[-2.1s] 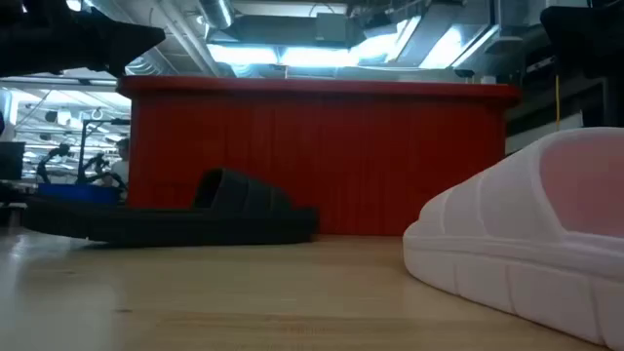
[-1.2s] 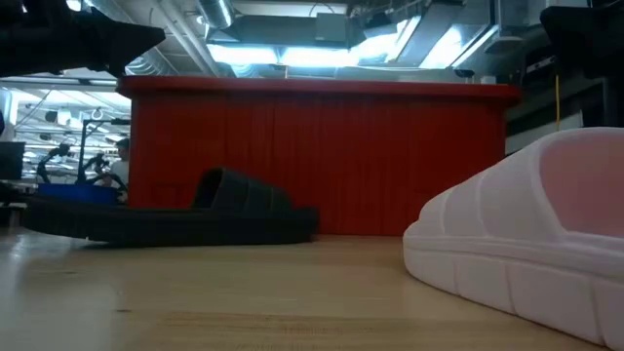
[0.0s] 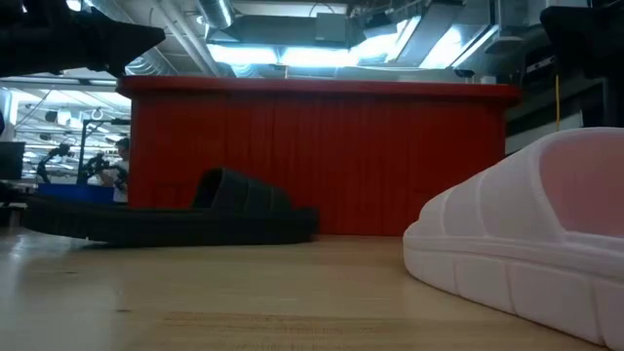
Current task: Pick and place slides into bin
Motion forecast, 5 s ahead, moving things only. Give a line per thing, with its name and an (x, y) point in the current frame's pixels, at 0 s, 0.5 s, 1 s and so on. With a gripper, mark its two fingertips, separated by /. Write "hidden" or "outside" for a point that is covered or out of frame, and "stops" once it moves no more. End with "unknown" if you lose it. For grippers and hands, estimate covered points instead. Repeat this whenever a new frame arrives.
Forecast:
left gripper: (165, 37)/(162, 30) (165, 37)/(162, 30) (165, 38)/(162, 31) (164, 33)/(161, 26) (161, 24)/(158, 18) outside outside outside outside outside outside

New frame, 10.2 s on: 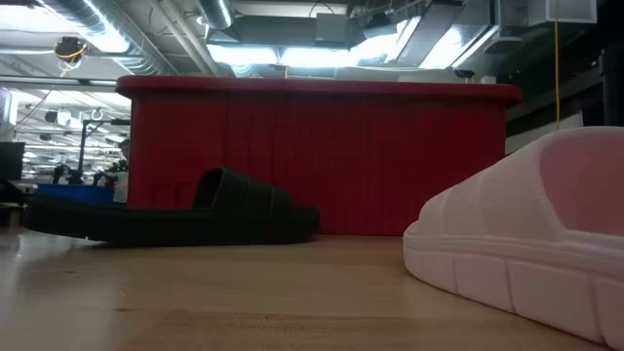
pink quilted slide: (548, 238) (548, 238) (548, 238) (548, 238) (547, 238) (535, 238) (513, 240) (495, 200) (466, 31) hidden hidden
right gripper: outside outside outside outside outside outside (573, 220)/(592, 225) (573, 203)/(591, 203) outside outside outside

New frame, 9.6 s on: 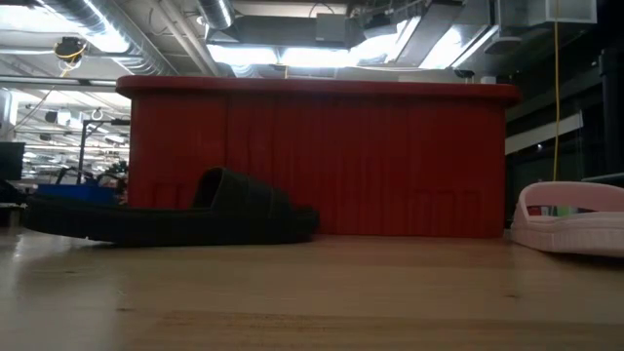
pink quilted slide: hidden hidden hidden (249, 6) (256, 13) (255, 33) (249, 62) hidden hidden hidden hidden
left gripper: outside outside outside outside outside outside (230, 71)/(240, 55) (222, 95)/(231, 81) (216, 120)/(226, 107) outside outside

